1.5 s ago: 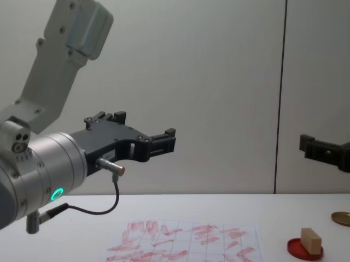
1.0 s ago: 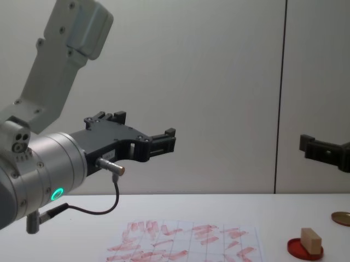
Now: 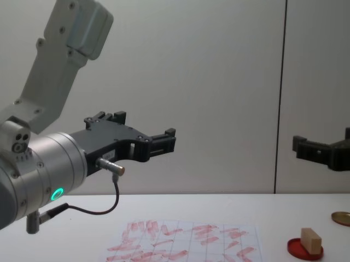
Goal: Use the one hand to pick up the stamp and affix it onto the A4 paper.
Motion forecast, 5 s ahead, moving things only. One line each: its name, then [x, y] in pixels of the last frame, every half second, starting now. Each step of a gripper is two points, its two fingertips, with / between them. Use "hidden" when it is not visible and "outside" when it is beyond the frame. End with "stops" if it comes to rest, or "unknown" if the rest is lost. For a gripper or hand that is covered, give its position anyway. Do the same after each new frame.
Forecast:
wooden block stamp: [311, 241] [311, 241] [311, 241] [311, 241] [311, 241] [311, 241] [311, 241] [311, 241] [311, 241] [312, 241] [303, 218]
robot's right gripper: [293, 144]/[342, 135] [294, 153]/[342, 143] [293, 160]/[338, 152] [293, 176]/[336, 170] [293, 199]/[334, 193] [295, 217]/[336, 210] [291, 227]/[330, 219] [294, 233]/[318, 228] [303, 236]/[312, 234] [304, 238]/[313, 236] [298, 218]/[307, 216]

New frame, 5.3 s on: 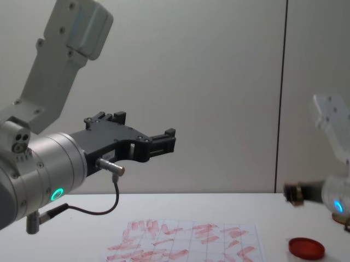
wooden block stamp: [294, 194] [275, 194] [255, 194] [239, 197] [238, 218] [240, 235] [243, 248] [243, 254] [243, 256] [244, 249] [243, 228]
robot's right gripper: [286, 186]/[295, 184] [253, 153]/[262, 151] [233, 167]/[242, 165] [233, 194]/[242, 191] [231, 216]/[240, 212] [233, 232]/[242, 228] [237, 245]/[245, 241] [236, 253]/[244, 250] [237, 257]/[246, 254] [240, 260]/[248, 257] [242, 260]/[250, 256]

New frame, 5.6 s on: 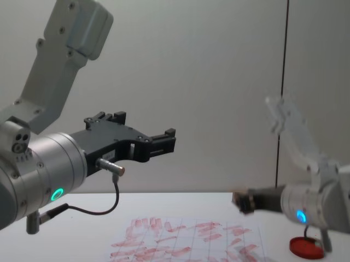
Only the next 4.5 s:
wooden block stamp: [243, 201] [271, 177] [301, 176] [312, 202] [313, 225] [312, 239] stops
robot's right gripper: [237, 197]/[245, 195] [259, 163]/[268, 161] [294, 170]/[303, 169] [305, 198]/[315, 196] [305, 222]/[314, 220] [303, 235]/[313, 232] [291, 228]/[320, 222] [292, 188]/[332, 182] [314, 151]/outside [323, 136]/outside

